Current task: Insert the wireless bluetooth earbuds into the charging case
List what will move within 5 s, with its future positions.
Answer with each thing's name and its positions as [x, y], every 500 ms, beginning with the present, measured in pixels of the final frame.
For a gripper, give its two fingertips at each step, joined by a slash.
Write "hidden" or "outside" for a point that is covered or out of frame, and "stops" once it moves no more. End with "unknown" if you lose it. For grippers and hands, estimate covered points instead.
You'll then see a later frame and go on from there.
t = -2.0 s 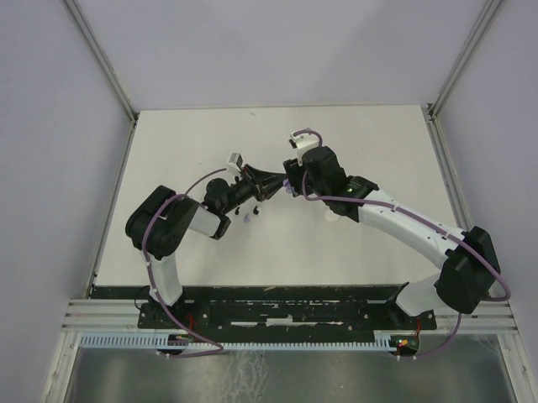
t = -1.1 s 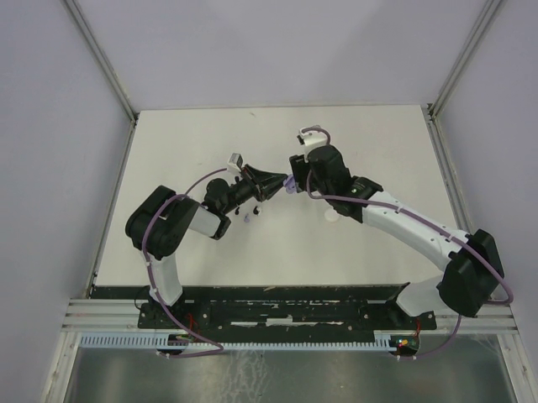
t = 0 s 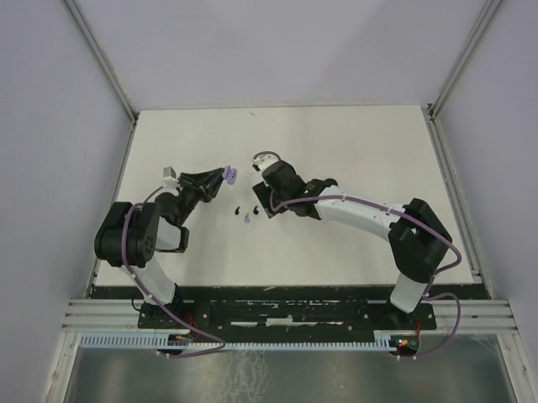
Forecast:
purple charging case: [230, 175] [218, 178] [214, 179] [214, 180] [214, 181] [214, 181] [214, 181] [214, 181] [214, 181] [217, 181] [224, 181]
robot's left gripper: [225, 173]/[224, 170] [213, 177]/[211, 174] [209, 178]/[207, 175] [208, 178]/[206, 175] [208, 179]/[207, 175] [208, 178]/[206, 175] [208, 179]/[207, 176] [209, 179]/[207, 176] [209, 179]/[207, 176] [212, 179]/[210, 176] [219, 179]/[217, 176]
robot's right gripper: [267, 206]/[283, 196] [241, 211]/[253, 202] [236, 216]/[247, 208] [240, 216]/[249, 209] [242, 218]/[250, 213] [244, 221]/[251, 216] [245, 220]/[250, 217] [249, 217]/[253, 215] [266, 196]/[269, 194] [296, 198]/[299, 197] [296, 202]/[304, 200]

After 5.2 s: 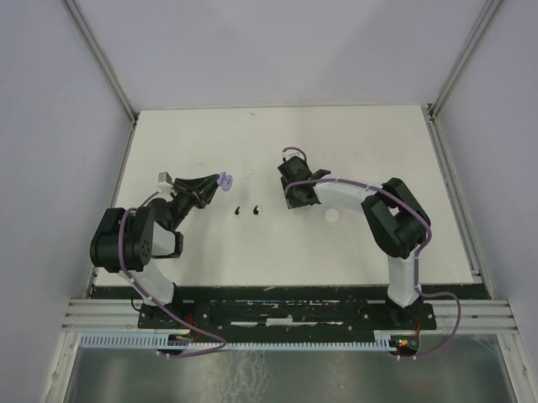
purple charging case: [225, 181] [226, 181] [226, 181] [226, 181] [226, 181] [230, 179] [237, 178] [243, 178] stops
robot's left gripper: [220, 178]/[218, 175] [221, 178]/[219, 175] [221, 178]/[220, 175] [221, 178]/[220, 175] [221, 178]/[220, 175] [223, 177]/[222, 173] [233, 176]/[232, 172] [239, 175]/[237, 172] stops
robot's right gripper: [293, 203]/[306, 200] [290, 204]/[304, 201] [280, 207]/[293, 204] [278, 204]/[291, 200] [282, 201]/[295, 198] [282, 196]/[296, 191] [292, 193]/[305, 188] [297, 193]/[307, 189] [294, 193]/[304, 191] [296, 196]/[305, 194] [300, 196]/[307, 195]

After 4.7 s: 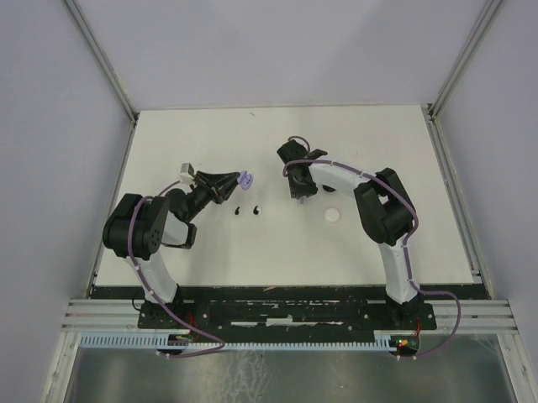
purple charging case: [245, 180] [245, 180] [245, 180] [260, 181] [274, 180] [286, 186] [286, 184] [287, 182] [287, 182] [287, 182] [288, 177]
robot's left gripper: [241, 177]/[239, 174] [241, 177]/[239, 174] [241, 177]/[239, 174] [256, 175]/[255, 172] [270, 172]/[269, 169] [283, 182]/[282, 178] [284, 179]/[283, 175] [284, 178]/[283, 175] [284, 179]/[283, 175] [284, 178]/[283, 175] [284, 173]/[283, 170]
robot's right gripper: [299, 196]/[307, 195] [300, 196]/[306, 195] [301, 196]/[303, 196] [305, 180]/[307, 180] [300, 176]/[301, 176] [290, 173]/[291, 172] [285, 181]/[286, 180] stops

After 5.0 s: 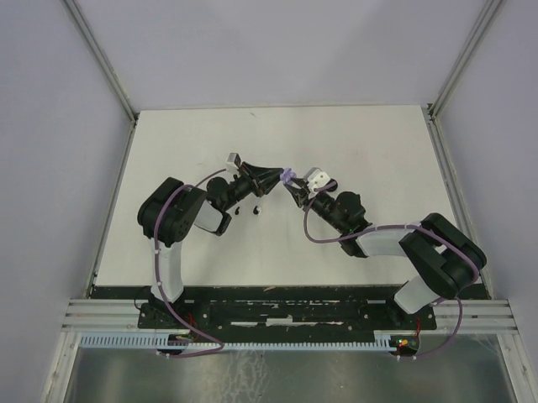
purple charging case: [288, 177] [288, 177] [285, 170] [279, 160] [283, 163] [282, 168] [282, 170] [284, 167] [289, 161] [289, 162] [287, 167]
robot's left gripper: [284, 173]/[283, 170] [284, 173]/[283, 170] [284, 173]/[283, 170] [274, 156]/[272, 153] [276, 165]/[276, 160] [276, 170]/[276, 165] [275, 171]/[274, 167] [275, 174]/[275, 169] [282, 160]/[284, 156] [283, 160]/[286, 157] [272, 165]/[279, 157]
robot's right gripper: [284, 185]/[289, 179] [297, 171]/[312, 162] [307, 169]/[329, 163] [297, 184]/[323, 177] [284, 185]/[308, 175] [274, 183]/[298, 173] [284, 179]/[309, 170] [305, 174]/[332, 169] [322, 165]/[351, 163] [323, 181]/[350, 179] [317, 188]/[342, 188]

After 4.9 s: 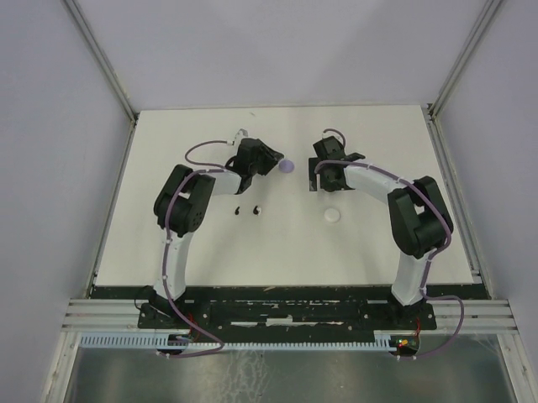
black charging case: [330, 185] [330, 185] [330, 185] [328, 185] [322, 188] [290, 201] [287, 200] [284, 198] stops
robot's left gripper: [276, 162]/[281, 156] [257, 169]/[265, 160] [245, 171]/[252, 164] [246, 177]/[253, 171] [260, 183]/[266, 178] [265, 183]/[270, 178] [270, 192]/[275, 186] [274, 196]/[279, 191] [279, 199]/[283, 195] stops
robot's right gripper: [318, 188]/[343, 187] [315, 187]/[340, 188] [317, 182]/[339, 186] [323, 183]/[338, 185] [316, 187]/[330, 186] [283, 204]/[293, 197] [280, 206]/[287, 195] [280, 205]/[286, 193] [279, 204]/[285, 192] [278, 205]/[285, 193] [277, 204]/[287, 187]

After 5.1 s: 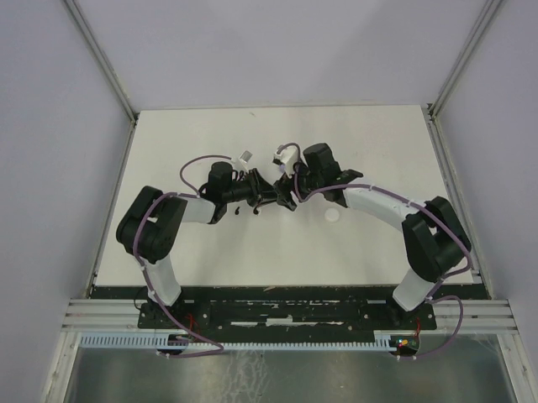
black charging case: [282, 196] [285, 196] [287, 192] [285, 194] [285, 194] [286, 191] [286, 191] [289, 193] [289, 190] [288, 186] [249, 178]
robot's left gripper: [282, 198]/[284, 196] [282, 197]/[284, 195] [284, 194]/[286, 192] [287, 197]/[289, 195] [287, 197]/[289, 195] [285, 194]/[288, 191] [285, 194]/[287, 192] [284, 192]/[286, 190] [285, 189]/[287, 187] [284, 185]/[286, 183] [245, 176]/[245, 173]
robot's right gripper: [278, 201]/[291, 183] [290, 182]/[311, 167] [286, 207]/[301, 189] [282, 209]/[296, 193] [284, 205]/[293, 194] [285, 204]/[294, 193] [284, 205]/[296, 192] [298, 178]/[323, 164] [297, 186]/[322, 173] [294, 192]/[318, 180] [287, 196]/[310, 185]

